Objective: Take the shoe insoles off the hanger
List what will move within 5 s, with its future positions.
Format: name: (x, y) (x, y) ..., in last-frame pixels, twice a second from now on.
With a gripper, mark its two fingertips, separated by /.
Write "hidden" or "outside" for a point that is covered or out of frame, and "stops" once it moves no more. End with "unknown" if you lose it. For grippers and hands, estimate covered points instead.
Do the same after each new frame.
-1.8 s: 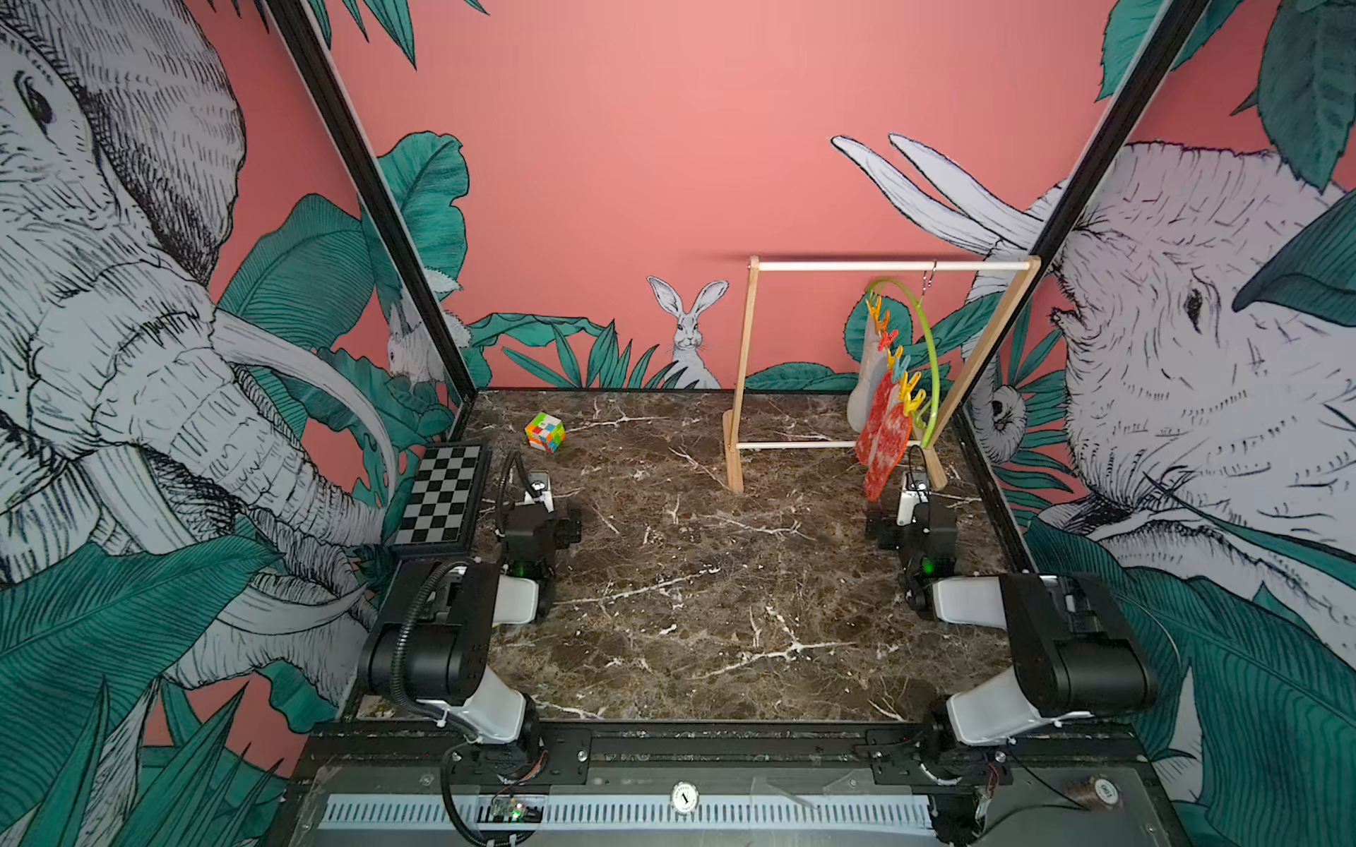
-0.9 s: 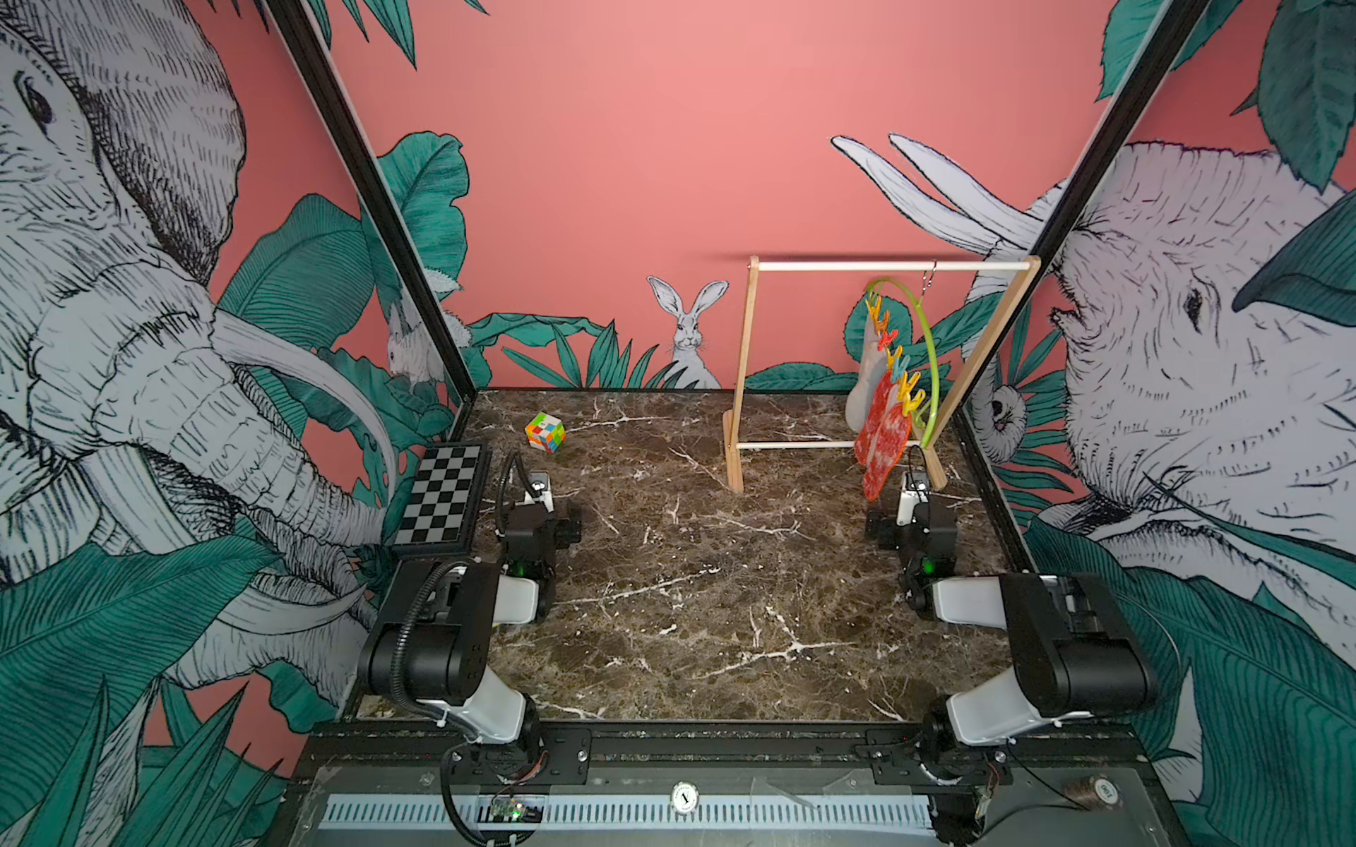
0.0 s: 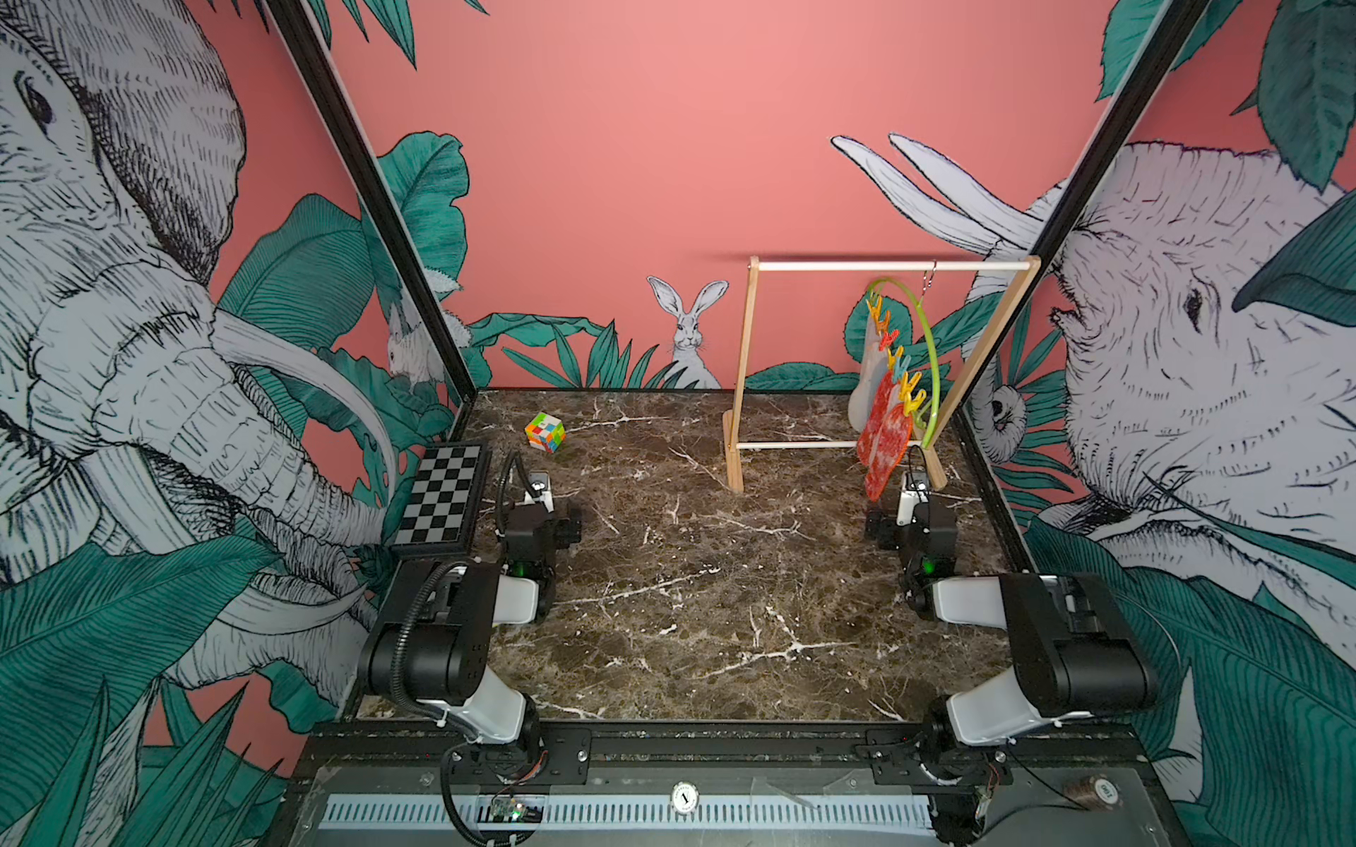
robot's left gripper: (515, 504)/(567, 503) (515, 504)/(567, 503) (515, 504)/(567, 503) (508, 492)/(562, 491) (476, 447)/(539, 435) (459, 477)/(518, 448) (516, 487)/(560, 470) (583, 533)/(634, 525) (569, 534)/(621, 523) (569, 544)/(620, 530) (562, 551)/(613, 536)
robot's right gripper: (874, 504)/(926, 506) (874, 504)/(926, 506) (874, 504)/(926, 506) (883, 505)/(938, 509) (913, 467)/(973, 480) (932, 459)/(984, 481) (843, 442)/(876, 451) (749, 455)/(778, 456) (730, 483)/(759, 484) (726, 480)/(751, 482) (725, 477)/(744, 479)

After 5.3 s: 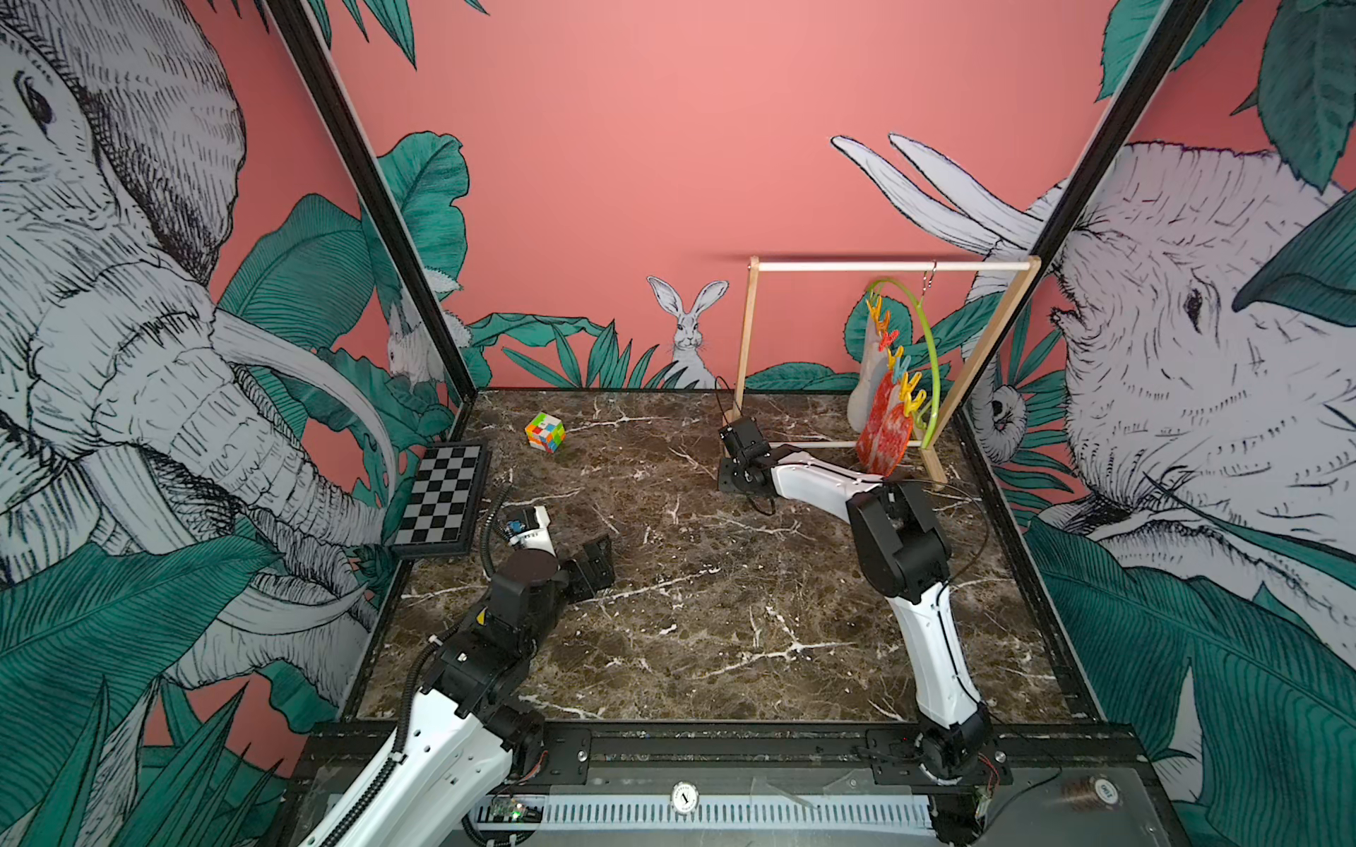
wooden rack with white rails: (867, 364) (862, 368) (837, 391) (796, 410) (776, 419) (767, 423) stops
green clip hanger: (907, 354) (907, 358) (883, 380) (844, 400) (828, 406) (822, 408) (822, 404) (821, 395) (818, 396) (821, 403) (815, 411)
red and white insole with orange rim: (888, 451) (890, 455) (870, 479) (837, 498) (826, 504) (827, 506) (828, 506) (840, 502) (854, 492) (835, 503) (819, 510)
robot's left gripper: (558, 555)/(609, 539) (556, 558)/(607, 541) (550, 562)/(603, 545) (544, 562)/(598, 544) (541, 554)/(597, 538) (537, 533)/(595, 519) (561, 519)/(617, 514) (588, 545)/(640, 540) (607, 551)/(657, 546) (616, 528)/(658, 524) (624, 492)/(662, 489)
robot's right gripper: (726, 477)/(740, 479) (723, 487)/(735, 487) (705, 519)/(718, 518) (672, 551)/(685, 549) (635, 571)/(666, 565) (646, 569)/(681, 557) (708, 523)/(746, 501) (862, 451)/(910, 456) (884, 467)/(919, 483) (895, 525)/(917, 550) (887, 528)/(910, 556)

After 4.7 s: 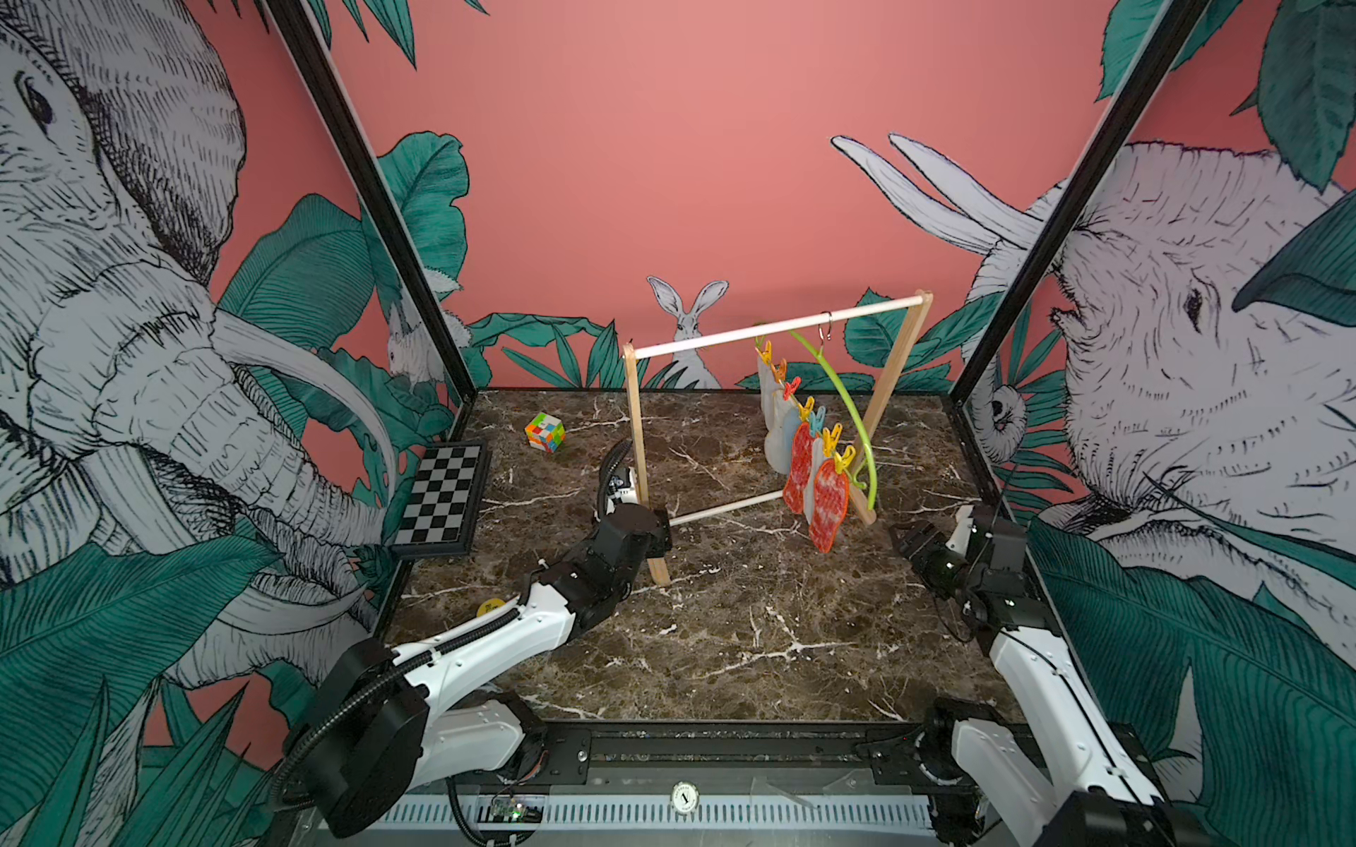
wooden rack with white rails: (767, 423) (753, 427) (738, 431) (740, 437) (747, 442) stops
green clip hanger: (824, 407) (809, 413) (793, 420) (793, 430) (796, 440) (795, 450) (790, 446) stops
red and white insole with orange rim: (828, 506) (812, 512) (796, 518) (792, 529) (792, 541) (784, 553) (769, 547) (771, 539) stops
robot's left gripper: (623, 510)/(663, 507) (627, 487)/(658, 484) (615, 478)/(624, 477) (602, 471)/(609, 471) (615, 463)/(622, 464) (599, 470)/(634, 471) (586, 491)/(624, 491) (582, 498)/(620, 500) (559, 485)/(616, 486) (624, 516)/(668, 536) (669, 555)/(711, 579)
robot's right gripper: (892, 528)/(913, 554) (885, 528)/(907, 556) (881, 528)/(901, 553) (864, 520)/(886, 542) (859, 513)/(883, 533) (855, 506)/(879, 525) (854, 492)/(874, 505) (849, 472)/(874, 488) (873, 474)/(901, 490) (834, 518)/(860, 529) (788, 553)/(813, 564)

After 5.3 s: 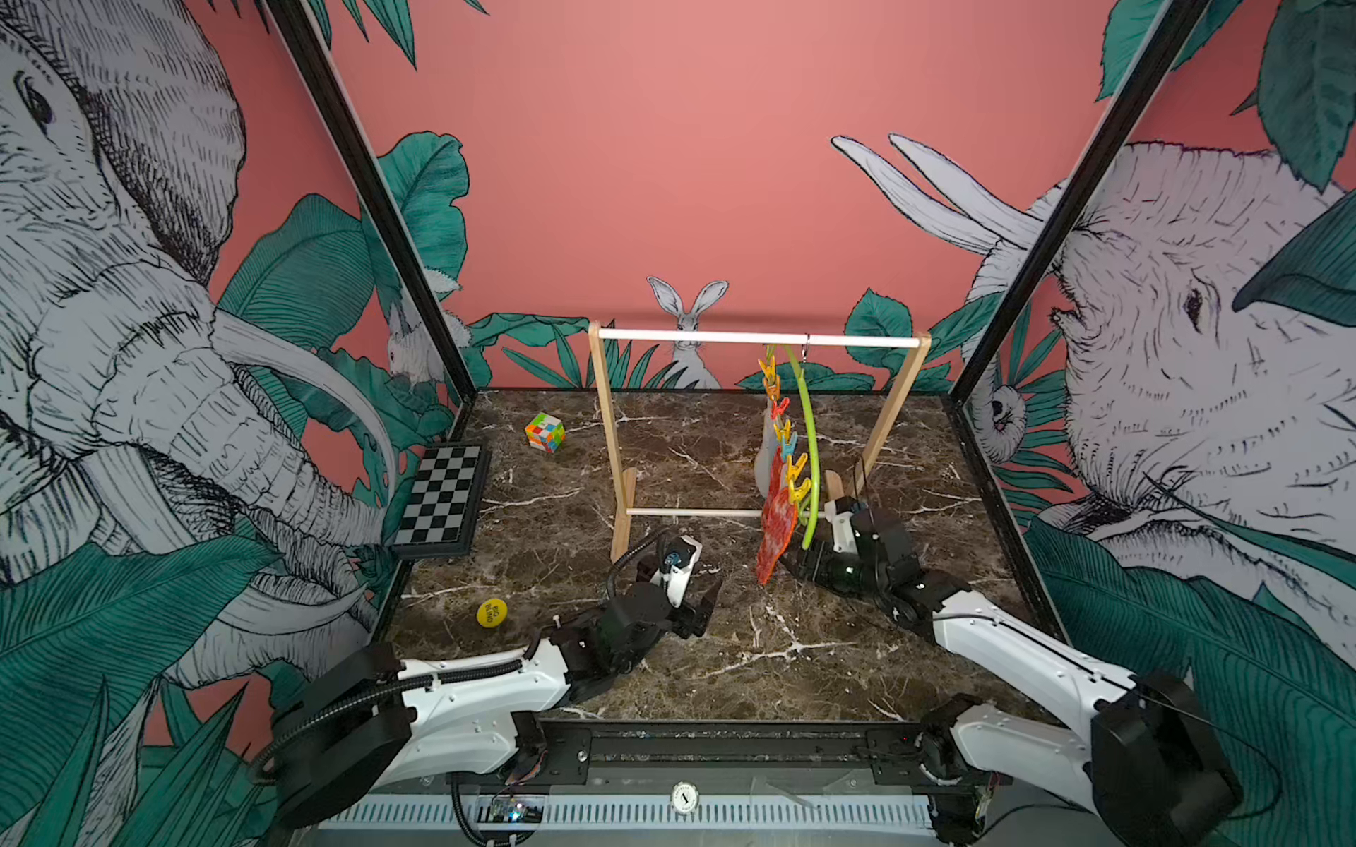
robot's left gripper: (679, 556)/(721, 583) (691, 556)/(735, 588) (708, 560)/(745, 584) (705, 554)/(746, 574) (689, 551)/(733, 569) (685, 552)/(732, 577) (656, 545)/(709, 570) (680, 575)/(724, 604) (709, 566)/(753, 594) (739, 568)/(782, 599) (742, 569)/(781, 591)
robot's right gripper: (777, 554)/(803, 566) (763, 554)/(788, 566) (760, 553)/(786, 565) (793, 543)/(826, 554) (806, 556)/(849, 571) (808, 564)/(844, 577) (816, 564)/(850, 576) (792, 565)/(827, 576) (777, 572)/(807, 583) (803, 576)/(841, 589) (813, 582)/(852, 596)

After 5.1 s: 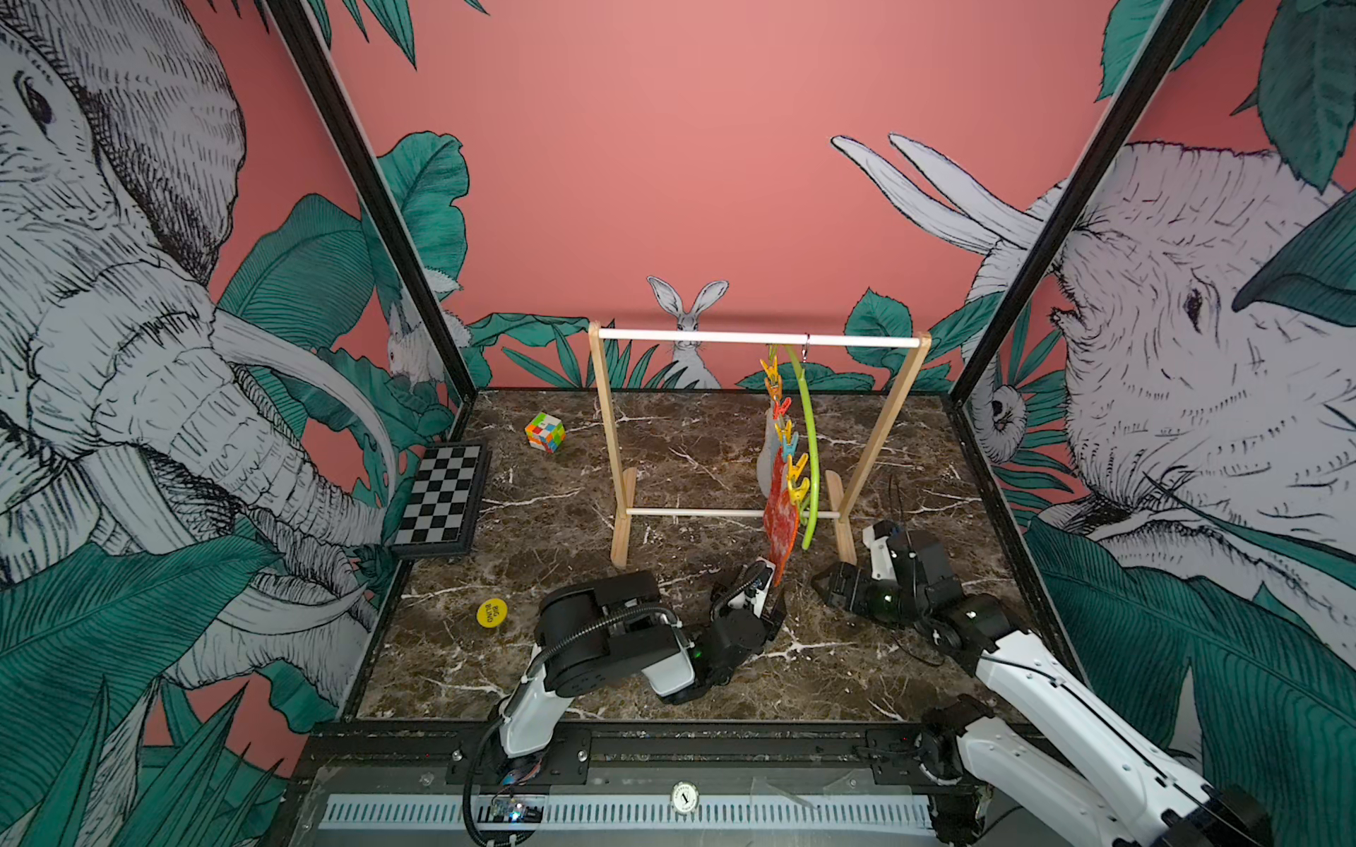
red and white insole with orange rim: (782, 540) (783, 538) (777, 531) (772, 525) (767, 519) (764, 510) (759, 504) stops
robot's left gripper: (743, 568)/(782, 589) (749, 567)/(783, 582) (754, 566)/(772, 572) (735, 564)/(737, 564) (719, 557)/(721, 558) (709, 544)/(711, 545) (704, 532)/(707, 532) stops
robot's right gripper: (813, 581)/(852, 596) (812, 581)/(850, 598) (810, 584)/(846, 601) (810, 575)/(844, 592) (818, 550)/(840, 570) (847, 512)/(861, 538) (850, 474)/(857, 505) (841, 471)/(844, 496) (834, 479)/(836, 499) stops

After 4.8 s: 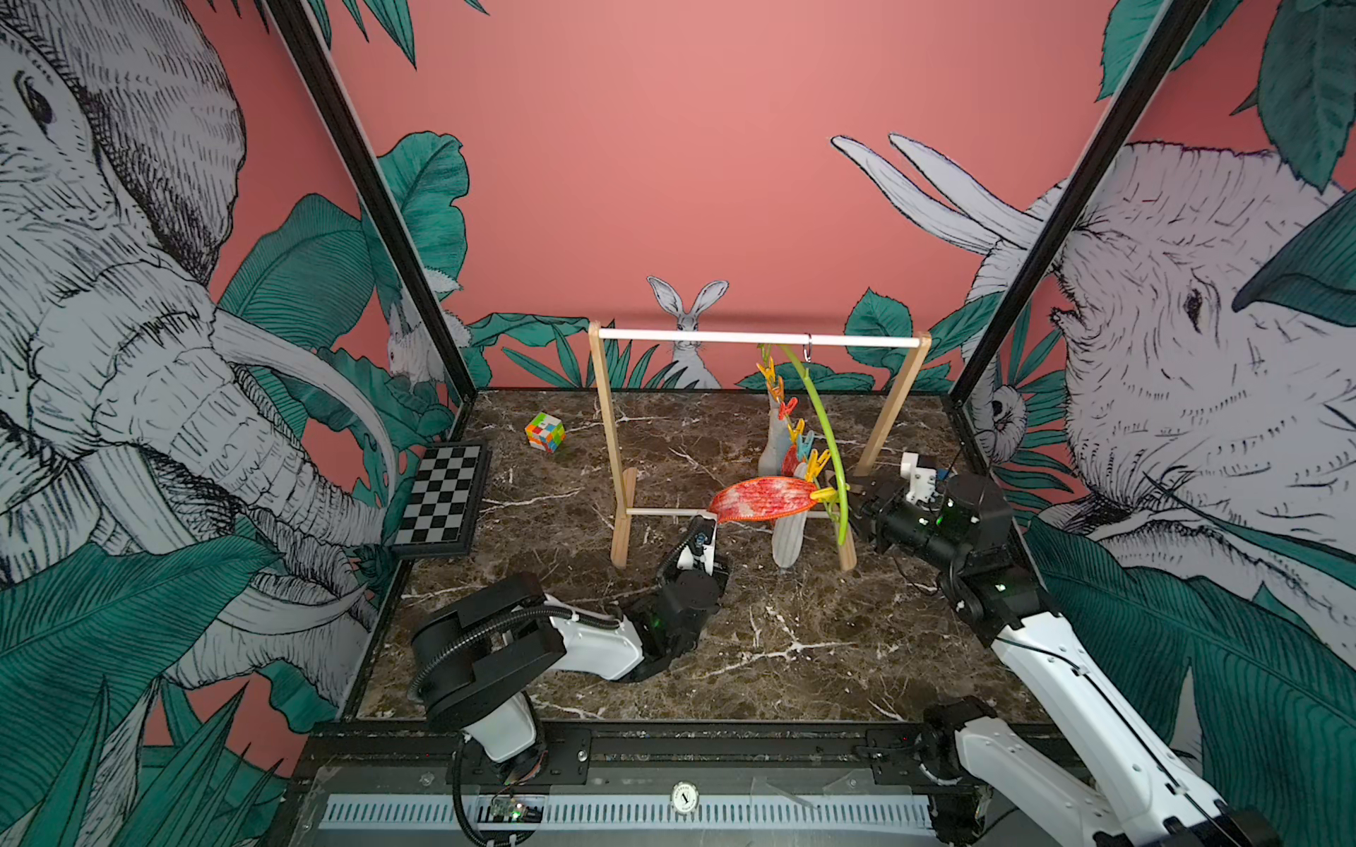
red and white insole with orange rim: (761, 500) (754, 502) (749, 505) (741, 508) (727, 523) (730, 491) (748, 447) (750, 443) (742, 426) (748, 428) (761, 491)
robot's left gripper: (705, 529)/(708, 530) (698, 532)/(701, 532) (689, 536)/(692, 537) (681, 538)/(683, 539) (669, 551)/(672, 552) (676, 525)/(679, 527) (713, 487)/(715, 489) (725, 496)/(727, 499) (731, 503)/(733, 505) (685, 477)/(724, 509) (624, 516)/(669, 536)
robot's right gripper: (831, 479)/(832, 493) (828, 480)/(830, 491) (826, 477)/(827, 492) (830, 475)/(836, 508) (876, 467)/(901, 496) (872, 420)/(892, 421) (821, 426)/(821, 410) (757, 440)/(753, 422) (737, 441)/(733, 431) (740, 438)/(740, 436) (762, 544)/(762, 543)

